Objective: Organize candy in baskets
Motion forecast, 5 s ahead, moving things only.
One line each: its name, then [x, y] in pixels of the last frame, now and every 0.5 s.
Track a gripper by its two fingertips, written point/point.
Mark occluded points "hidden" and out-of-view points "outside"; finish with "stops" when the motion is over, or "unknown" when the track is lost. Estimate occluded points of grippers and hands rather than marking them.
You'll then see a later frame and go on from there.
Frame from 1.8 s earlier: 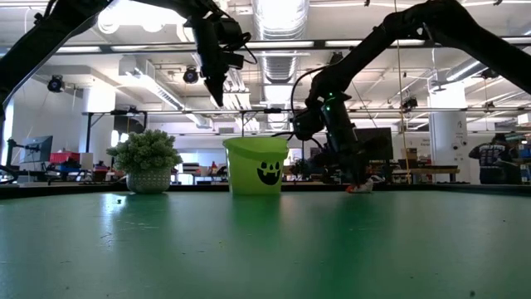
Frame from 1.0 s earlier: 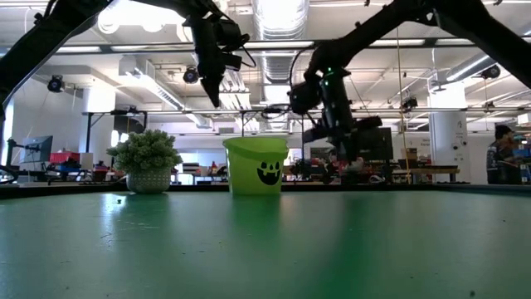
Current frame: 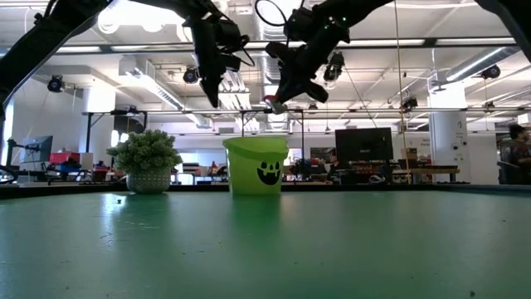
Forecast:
robot's left gripper: [215, 106]/[215, 106] [217, 105]/[218, 105] [213, 103]/[214, 102] [218, 34]/[216, 24] outside outside outside outside stops
robot's right gripper: [276, 103]/[276, 103] [263, 118]/[264, 119] [266, 106]/[272, 111] [301, 47]/[306, 54] outside outside outside outside [408, 58]/[406, 65] [403, 96]/[403, 101] [402, 98]/[403, 102]

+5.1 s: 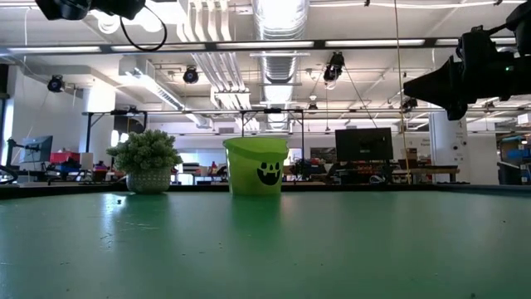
robot's left gripper: outside outside outside outside outside outside [134, 36]/[131, 25] [143, 97]/[142, 87] [141, 103]/[144, 96] stops

